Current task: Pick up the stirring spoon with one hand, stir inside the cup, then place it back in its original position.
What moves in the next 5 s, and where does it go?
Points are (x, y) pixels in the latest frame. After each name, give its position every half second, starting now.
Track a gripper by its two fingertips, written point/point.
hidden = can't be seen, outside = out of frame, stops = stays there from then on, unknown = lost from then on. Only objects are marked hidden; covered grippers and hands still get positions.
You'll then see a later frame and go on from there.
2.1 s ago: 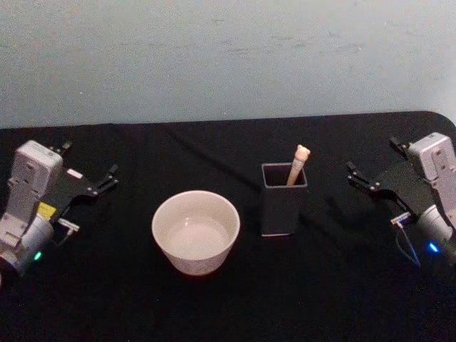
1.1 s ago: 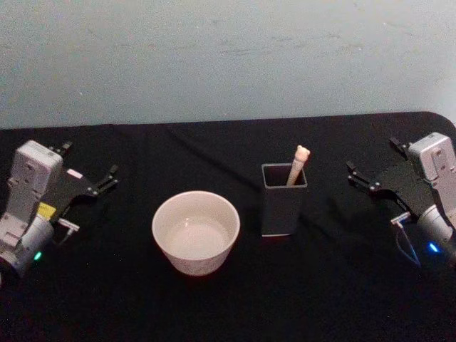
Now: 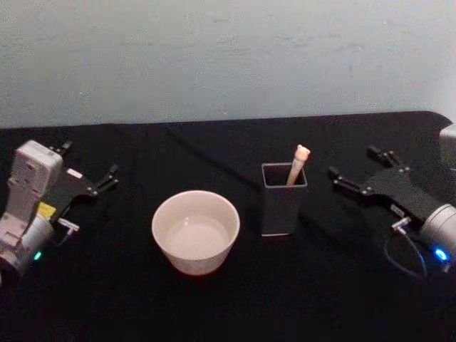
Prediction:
metal spoon with beige handle: (290, 185) (290, 185) (290, 185) (290, 185) (290, 185) (289, 186) (290, 166) (292, 133) (268, 111) (217, 154) (209, 173)
robot's right gripper: (332, 172)/(370, 152) (297, 181)/(331, 161) (279, 168)/(312, 148) (278, 167)/(311, 148) (283, 163)/(305, 151) (292, 160)/(299, 155) (290, 150)/(298, 146) (301, 100)/(309, 95) (276, 79)/(284, 73) (218, 129)/(224, 120) (197, 169)/(202, 159)

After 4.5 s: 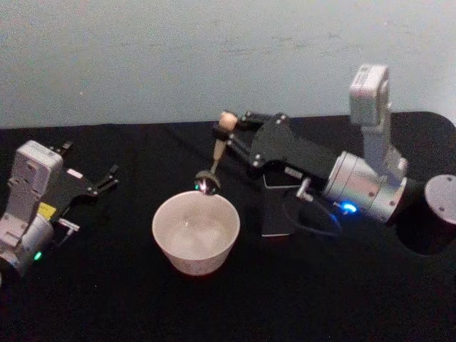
metal spoon with beige handle: (217, 154) (209, 173) (202, 192) (204, 202) (211, 212) (201, 217) (200, 209) (211, 199) (211, 215) (193, 215) (198, 207)
robot's right gripper: (218, 129)/(224, 120) (197, 169)/(202, 159) (191, 183)/(196, 173) (197, 183)/(202, 174) (213, 188)/(218, 178) (194, 208)/(199, 197) (196, 178)/(202, 170) (207, 176)/(213, 167) (210, 197)/(215, 187) (185, 204)/(190, 193) (192, 183)/(198, 174)

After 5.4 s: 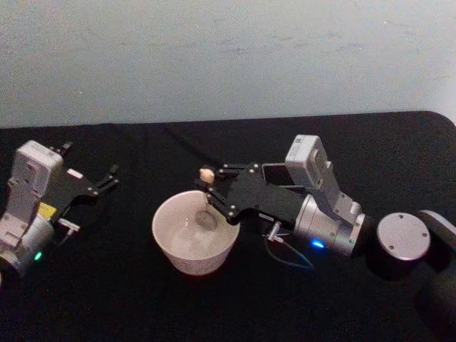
metal spoon with beige handle: (207, 199) (213, 214) (191, 227) (199, 219) (206, 211) (214, 204) (200, 225) (182, 209) (197, 197) (201, 197) (201, 192)
robot's right gripper: (200, 181)/(205, 172) (207, 197)/(212, 187) (185, 210)/(190, 199) (191, 183)/(196, 174) (199, 181)/(205, 172) (209, 185)/(215, 176) (195, 205)/(200, 196) (178, 188)/(184, 179) (193, 175)/(199, 167) (197, 175)/(204, 167) (197, 169)/(203, 161)

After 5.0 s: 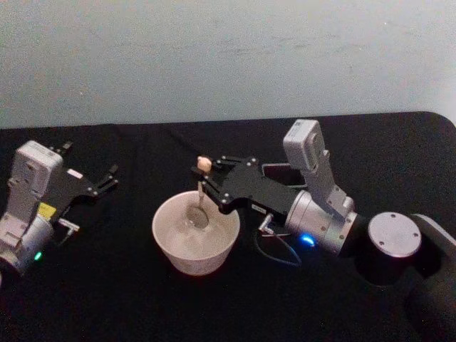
metal spoon with beige handle: (201, 192) (214, 148) (261, 113) (271, 131) (282, 149) (288, 170) (289, 179) (289, 185) (289, 187) (290, 186) (292, 185)
robot's right gripper: (197, 169)/(203, 161) (216, 120)/(224, 113) (266, 84)/(275, 77) (292, 99)/(301, 93) (290, 122)/(299, 116) (291, 144)/(299, 139) (292, 153)/(301, 149) (292, 161)/(301, 157) (292, 162)/(300, 158) (282, 164)/(307, 154) (276, 168)/(314, 151)

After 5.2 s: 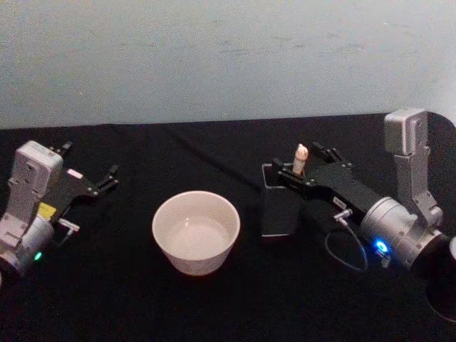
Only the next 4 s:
robot's right gripper: (277, 162)/(315, 146) (318, 116)/(360, 104) (327, 163)/(368, 149) (323, 178)/(363, 164) stops

